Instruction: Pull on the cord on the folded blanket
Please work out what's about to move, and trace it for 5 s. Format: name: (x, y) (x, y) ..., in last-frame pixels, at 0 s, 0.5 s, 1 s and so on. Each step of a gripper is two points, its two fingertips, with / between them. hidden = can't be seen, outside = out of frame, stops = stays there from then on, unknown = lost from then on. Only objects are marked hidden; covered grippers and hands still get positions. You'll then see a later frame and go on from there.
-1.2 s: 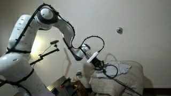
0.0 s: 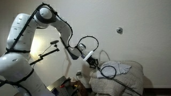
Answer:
gripper: (100, 69)/(99, 69) (97, 68)/(97, 69) (94, 70)/(93, 72) (91, 70)/(88, 74) (91, 69)/(87, 73) (96, 65)/(92, 70) (97, 66)/(94, 70) (98, 67)/(96, 68) (98, 68)/(96, 69) (97, 67)/(97, 67) (96, 61)/(96, 62)

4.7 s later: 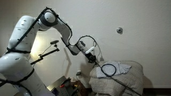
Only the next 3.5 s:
black power cord: (112, 76) (111, 74) (110, 73) (112, 74) (114, 76) (116, 78) stops
gripper: (97, 64)/(97, 65) (95, 60)/(95, 60) (93, 57)/(93, 57) (97, 56)/(96, 57) (99, 57)/(99, 58) (100, 60)/(99, 62) (100, 62)/(96, 67) (97, 64)/(92, 70)

